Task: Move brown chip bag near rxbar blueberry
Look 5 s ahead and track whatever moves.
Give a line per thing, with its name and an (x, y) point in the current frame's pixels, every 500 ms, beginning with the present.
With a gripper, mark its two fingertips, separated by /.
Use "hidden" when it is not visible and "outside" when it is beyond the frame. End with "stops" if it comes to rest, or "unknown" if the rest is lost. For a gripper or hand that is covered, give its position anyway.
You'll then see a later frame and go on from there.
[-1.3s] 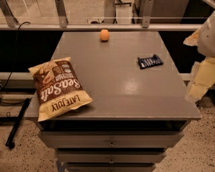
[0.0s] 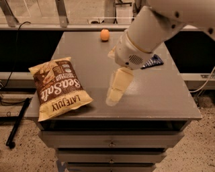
brown chip bag: (58, 88) (58, 88) (58, 87) (57, 87) (57, 86) (63, 82) (70, 77) (78, 71) (90, 61) (103, 48) (114, 42)
robot gripper with yellow fingers: (111, 104)/(109, 55) (86, 110)/(88, 65) (74, 108)/(78, 72) (69, 101)/(73, 78) (64, 95)/(68, 84) (71, 87)/(74, 78) (78, 79)/(80, 73) (87, 70)/(89, 66) (99, 57)/(101, 53) (109, 42)/(111, 39) (119, 34)/(120, 31)

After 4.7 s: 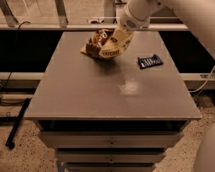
brown chip bag: (107, 44) (118, 40) (128, 36) (135, 36) (141, 36) (143, 37) (143, 38) (144, 40) (144, 41) (142, 41) (141, 42)
robot gripper with yellow fingers: (113, 37)/(115, 34) (122, 33)/(123, 30) (131, 29)/(132, 26) (138, 29)/(140, 26) (145, 30)/(147, 27) (148, 31)/(150, 28) (150, 35)/(152, 32) (152, 38)/(154, 34) (153, 41)/(154, 37) (148, 47)/(157, 32) (146, 51)/(164, 21)

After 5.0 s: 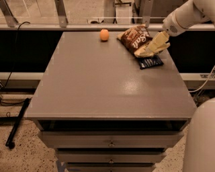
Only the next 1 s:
robot gripper with yellow fingers: (146, 51)/(164, 21) (159, 51)/(176, 18) (179, 50)/(196, 16)

